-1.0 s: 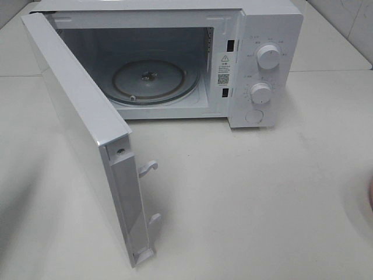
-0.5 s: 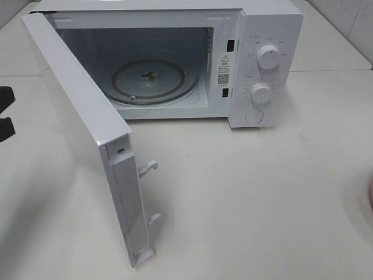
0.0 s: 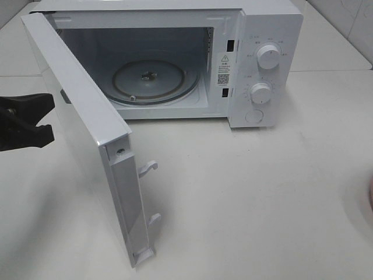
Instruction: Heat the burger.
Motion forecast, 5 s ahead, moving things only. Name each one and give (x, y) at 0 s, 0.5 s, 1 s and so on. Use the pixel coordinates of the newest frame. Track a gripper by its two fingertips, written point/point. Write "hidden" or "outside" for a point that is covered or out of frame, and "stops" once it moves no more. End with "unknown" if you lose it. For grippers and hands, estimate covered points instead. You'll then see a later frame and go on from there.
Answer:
white microwave door: (87, 125) (119, 106) (136, 90) (139, 79) (141, 72) stops
black gripper: (52, 133)/(53, 101) (92, 116)/(90, 88) (136, 100)/(129, 77) (174, 89)/(164, 70) (206, 82)/(192, 64) (219, 94)/(207, 76) (194, 138)/(191, 114) (156, 176)/(161, 144) outside outside outside

